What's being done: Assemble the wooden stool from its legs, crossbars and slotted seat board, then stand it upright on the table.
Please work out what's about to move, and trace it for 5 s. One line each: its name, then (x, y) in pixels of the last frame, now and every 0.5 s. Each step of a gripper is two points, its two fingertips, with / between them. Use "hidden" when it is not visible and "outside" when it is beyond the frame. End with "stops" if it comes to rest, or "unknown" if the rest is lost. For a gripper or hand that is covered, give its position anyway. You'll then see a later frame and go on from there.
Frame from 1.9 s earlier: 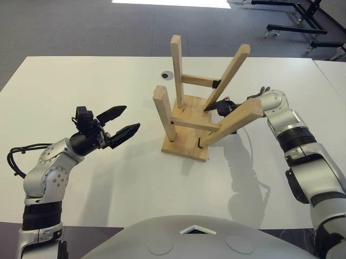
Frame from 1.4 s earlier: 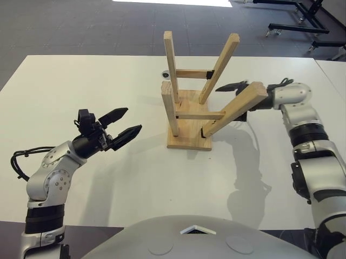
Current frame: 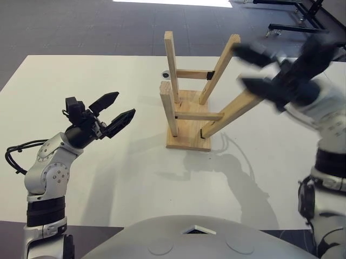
wooden stool: (198, 99) (197, 97) (196, 96) (196, 96) (196, 96) (196, 96) (196, 96) (193, 99) (190, 103) stops
left gripper: (119, 92)/(135, 110) (110, 84)/(128, 101) (101, 76)/(120, 92) (121, 62)/(142, 80) (132, 54)/(153, 74) (135, 56)/(156, 75) (137, 59)/(159, 78) (142, 65)/(164, 85) (147, 65)/(171, 87) (157, 41)/(185, 65) (166, 16)/(200, 42)
right gripper: (231, 47)/(240, 80) (243, 65)/(245, 92) (255, 83)/(250, 104) (242, 92)/(235, 115) (241, 89)/(234, 112) (238, 89)/(232, 112) (237, 89)/(230, 112) (237, 90)/(229, 113) (237, 89)/(229, 112) (239, 82)/(232, 103) (241, 76)/(236, 94)

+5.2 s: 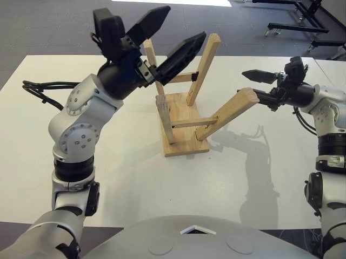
wooden stool: (190, 103) (191, 101) (192, 100) (194, 98) (184, 106) (180, 110) (169, 117) (162, 127) stops
left gripper: (170, 6)/(205, 33) (174, 19)/(206, 44) (179, 32)/(206, 55) (183, 45)/(207, 66) (86, 37)/(109, 41) (70, 42)/(93, 42) (77, 55)/(98, 56) (57, 94)/(83, 98) (78, 118)/(99, 128) (110, 135)/(123, 153) (135, 150)/(142, 171)
right gripper: (242, 73)/(237, 90) (241, 70)/(235, 87) (240, 67)/(234, 85) (238, 64)/(232, 82) (230, 92)/(224, 112) (225, 79)/(217, 97) (205, 94)/(203, 118) (203, 120)/(207, 151) (201, 129)/(204, 159) (196, 135)/(197, 161) (191, 141)/(191, 162)

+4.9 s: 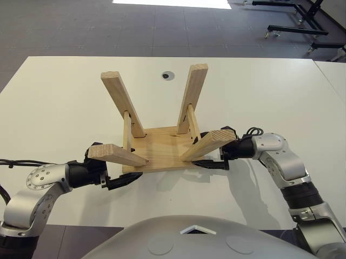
wooden stool: (161, 129) (162, 128) (168, 123) (170, 133) (171, 134) (169, 133) (165, 133) (164, 133) (172, 134) (174, 134) (175, 134)
left gripper: (135, 149)/(143, 173) (135, 150)/(140, 164) (137, 147)/(141, 157) (138, 150)/(142, 156) (144, 148)/(148, 153) (114, 142)/(122, 153) (75, 135)/(88, 154) (99, 145)/(105, 163) (117, 153)/(120, 173) (124, 155)/(127, 175) (130, 156)/(132, 176)
right gripper: (192, 140)/(192, 162) (189, 146)/(191, 159) (197, 146)/(196, 155) (205, 145)/(203, 152) (199, 141)/(196, 145) (204, 138)/(201, 149) (212, 135)/(211, 154) (209, 150)/(209, 175) (208, 153)/(207, 180) (210, 154)/(208, 181) (212, 155)/(210, 184)

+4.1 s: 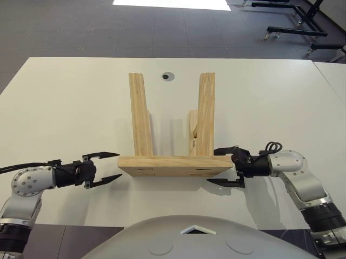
wooden stool: (174, 134) (174, 134) (175, 134) (173, 133) (177, 133) (181, 131) (191, 124) (196, 122) (197, 119) stops
left gripper: (120, 154)/(122, 174) (125, 155)/(128, 175) (131, 156)/(134, 176) (138, 160)/(140, 175) (143, 164)/(145, 176) (135, 150)/(139, 162) (134, 138)/(139, 137) (129, 115)/(132, 114) (108, 112)/(111, 111) (117, 134)/(119, 147) (129, 146)/(131, 167)
right gripper: (208, 153)/(207, 180) (210, 154)/(209, 182) (213, 155)/(211, 184) (210, 159)/(209, 177) (213, 163)/(212, 175) (241, 146)/(239, 157) (259, 144)/(260, 151) (261, 134)/(261, 132) (264, 119)/(262, 116) (264, 99)/(272, 106) (260, 132)/(275, 156)

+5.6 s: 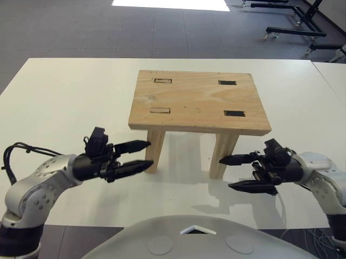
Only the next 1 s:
wooden stool: (196, 117) (181, 80) (182, 78)
left gripper: (151, 143)/(154, 162) (147, 104)/(153, 114) (108, 53)/(128, 62)
right gripper: (219, 161)/(228, 186) (192, 122)/(192, 140) (231, 56)/(217, 65)

